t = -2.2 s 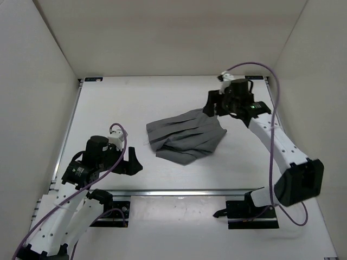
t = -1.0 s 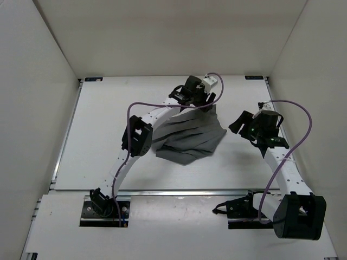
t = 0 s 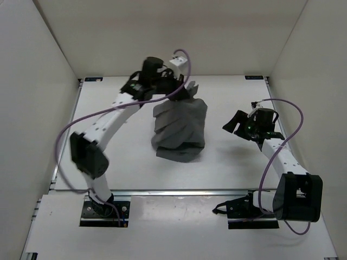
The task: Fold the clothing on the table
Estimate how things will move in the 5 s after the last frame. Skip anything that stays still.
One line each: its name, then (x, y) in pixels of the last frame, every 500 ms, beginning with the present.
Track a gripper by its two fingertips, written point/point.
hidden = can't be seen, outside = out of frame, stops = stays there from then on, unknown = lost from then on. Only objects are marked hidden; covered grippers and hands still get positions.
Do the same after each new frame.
grey pleated skirt: (179, 126) (164, 146) (160, 149) (159, 149) (154, 129) (162, 125) (171, 130) (174, 123) (176, 125) (176, 128) (175, 128)
robot's left gripper: (191, 95)/(192, 95) (159, 158)/(159, 158) (154, 167)/(155, 167) (153, 165)/(154, 165) (139, 113)/(140, 113) (137, 90)/(138, 90) (142, 62)/(142, 62) (142, 129)/(151, 126) (136, 137)/(145, 132) (143, 157)/(151, 152) (141, 161)/(150, 157)
robot's right gripper: (224, 128)/(233, 132) (208, 130)/(217, 132) (180, 123)/(189, 122) (178, 136)/(180, 135) (198, 97)/(198, 97) (221, 82)/(221, 82) (209, 59)/(209, 59) (205, 124)/(205, 124) (207, 147)/(208, 147) (211, 146)/(218, 146) (211, 157)/(211, 157)

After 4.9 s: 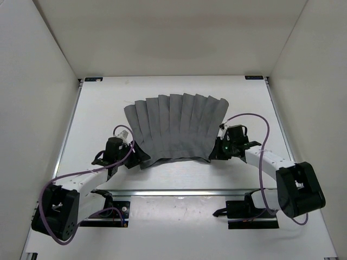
grey pleated skirt: (176, 128) (175, 129) (175, 130) (177, 131) (177, 130) (178, 129) (180, 133) (183, 141) (185, 143) (188, 136) (188, 136)
robot's left gripper: (142, 162)/(150, 157) (139, 161)/(148, 157) (131, 160)/(140, 158) (135, 160)/(145, 157) (143, 168)/(153, 165) (151, 166)/(151, 166) (147, 166)/(147, 166) (141, 154)/(141, 154) (143, 147)/(143, 147) (142, 123)/(150, 119) (138, 145)/(147, 141)
robot's right gripper: (209, 158)/(209, 158) (206, 154)/(206, 154) (212, 155)/(212, 155) (212, 145)/(217, 146) (214, 149)/(222, 150) (213, 154)/(222, 156) (217, 156)/(217, 156) (222, 153)/(222, 153) (223, 151)/(223, 151) (222, 120)/(230, 123) (223, 134)/(231, 137)

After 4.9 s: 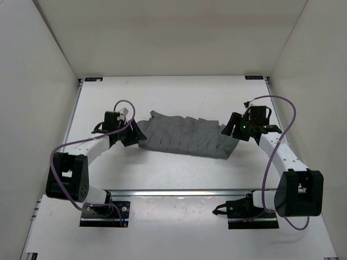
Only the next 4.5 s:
grey pleated skirt: (188, 136) (187, 136) (181, 136) (170, 136) (166, 131) (175, 132) (180, 134) (180, 133) stops
robot's left gripper: (138, 142)/(146, 137) (136, 147)/(144, 143) (136, 140)/(136, 140) (126, 142)/(126, 142) (136, 103)/(136, 103) (185, 129)/(185, 129) (197, 140)/(197, 140) (194, 147)/(195, 147) (193, 137)/(203, 138) (138, 120)/(154, 119)
robot's right gripper: (223, 133)/(231, 135) (224, 140)/(232, 143) (218, 152)/(225, 155) (208, 153)/(208, 153) (194, 148)/(194, 148) (196, 147)/(196, 147) (196, 147)/(196, 147) (196, 144)/(199, 145) (208, 135)/(212, 136) (216, 134)/(223, 137)

